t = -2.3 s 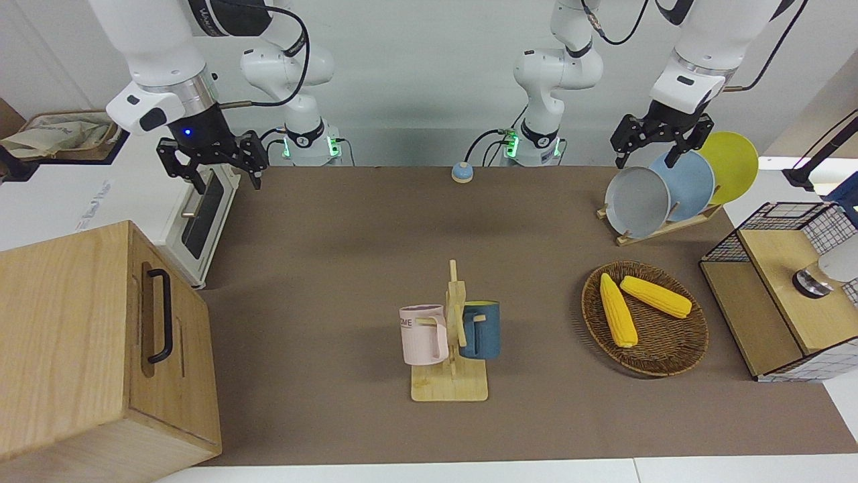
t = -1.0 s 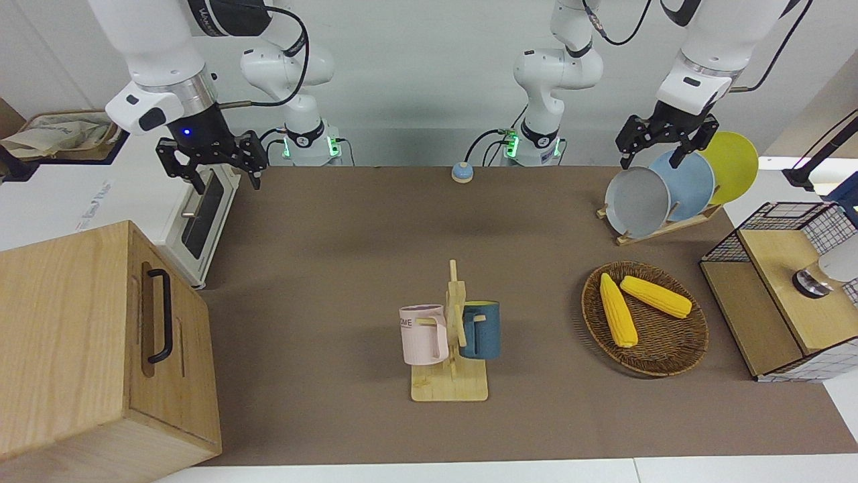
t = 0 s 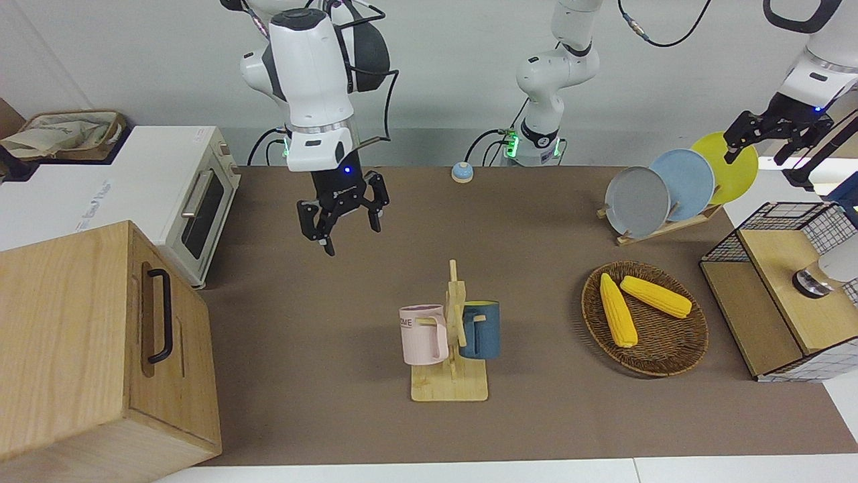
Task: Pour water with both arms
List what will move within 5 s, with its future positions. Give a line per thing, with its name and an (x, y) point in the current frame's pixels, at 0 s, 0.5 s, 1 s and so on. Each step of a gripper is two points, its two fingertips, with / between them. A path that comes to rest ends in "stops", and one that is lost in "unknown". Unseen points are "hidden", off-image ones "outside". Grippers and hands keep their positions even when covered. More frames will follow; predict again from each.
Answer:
left gripper: (331, 255)/(377, 231) (353, 277)/(391, 253) (375, 300)/(405, 275) (393, 319)/(416, 294) (394, 322)/(414, 301) (395, 325)/(412, 307) (396, 326)/(411, 309) (398, 327)/(409, 311) stops
right gripper: (728, 162)/(779, 164) (751, 170)/(790, 175) (775, 178)/(801, 187) (795, 187)/(810, 200) (803, 205)/(814, 220) (811, 223)/(818, 240) (813, 235)/(820, 253) (813, 243)/(820, 263) stops

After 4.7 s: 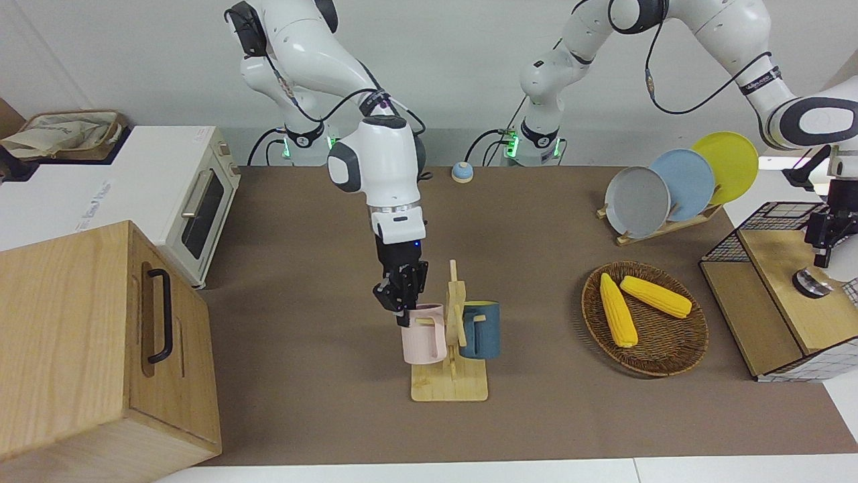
pink mug: (424, 334) (424, 332) (424, 331) (423, 329) (422, 329) (422, 329) (422, 329) (422, 329) (420, 327) (418, 325) (410, 322)
white bottle with steel top: (843, 262) (843, 262) (843, 262) (843, 262) (843, 262) (844, 262) (845, 262) (846, 261) (849, 257) (852, 252) (854, 246)
right gripper: (814, 248)/(822, 267) (814, 250)/(822, 269) (816, 252)/(824, 271) (816, 254)/(824, 272) (816, 254)/(824, 272) (817, 254)/(825, 272) (819, 254)/(827, 272) (821, 253)/(829, 272) (826, 247)/(834, 265) (831, 241)/(839, 259) (837, 233)/(845, 250)

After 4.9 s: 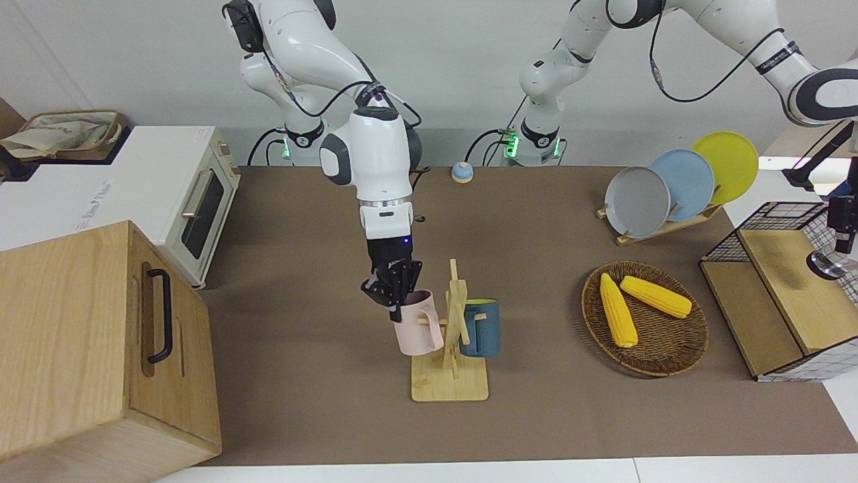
pink mug: (417, 323) (390, 317) (359, 308) (325, 294) (322, 275) (367, 245) (418, 221) (450, 215) (466, 221) (501, 237) (510, 243)
white bottle with steel top: (854, 248) (856, 238) (857, 226) (857, 209) (852, 193) (823, 177) (782, 170) (750, 173) (726, 174) (672, 181) (653, 184)
left gripper: (397, 321)/(401, 313) (370, 314)/(374, 306) (338, 305)/(343, 297) (304, 290)/(309, 282) (300, 273)/(305, 266) (343, 243)/(349, 237) (395, 216)/(402, 211) (428, 209)/(435, 205) (445, 214)/(452, 210) (483, 230)/(490, 226) (495, 237)/(501, 233)
right gripper: (835, 236)/(843, 254) (842, 224)/(850, 242) (847, 210)/(855, 228) (847, 193)/(856, 211) (831, 183)/(841, 199) (792, 182)/(809, 189) (751, 184)/(776, 182) (720, 185)/(747, 184) (699, 185)/(726, 185) (645, 191)/(676, 189) (627, 191)/(658, 191)

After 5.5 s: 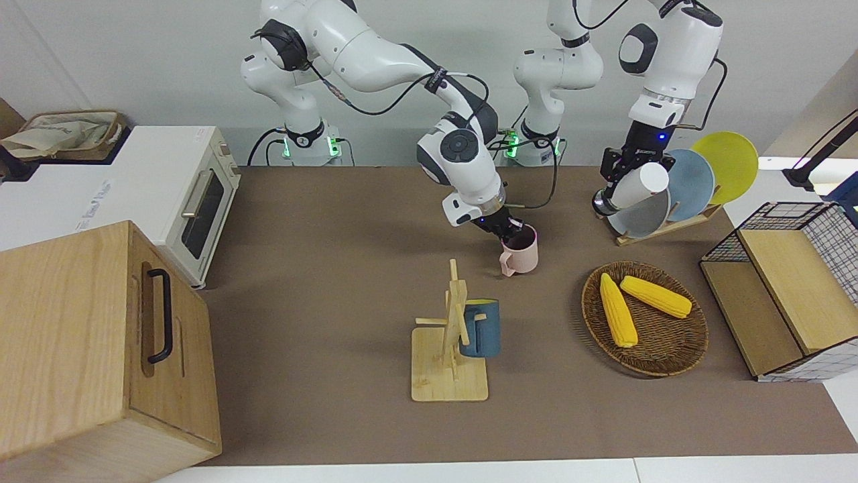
white bottle with steel top: (633, 188) (626, 189) (620, 190) (614, 191) (601, 195) (586, 196) (568, 194) (550, 193) (536, 196) stops
left gripper: (507, 246)/(512, 241) (509, 247)/(515, 243) (508, 247)/(521, 245) (499, 243)/(531, 246) (486, 239)/(523, 243) (442, 235)/(480, 237) (357, 232)/(401, 231) (273, 228)/(322, 224) (217, 211)/(271, 205) (203, 195)/(257, 189) (193, 197)/(249, 193)
right gripper: (609, 192)/(639, 192) (602, 193)/(633, 193) (596, 194)/(628, 194) (592, 195)/(624, 195) (580, 198)/(613, 196) (565, 198)/(599, 197) (549, 196)/(582, 194) (533, 193)/(566, 192) (520, 195)/(554, 193) stops

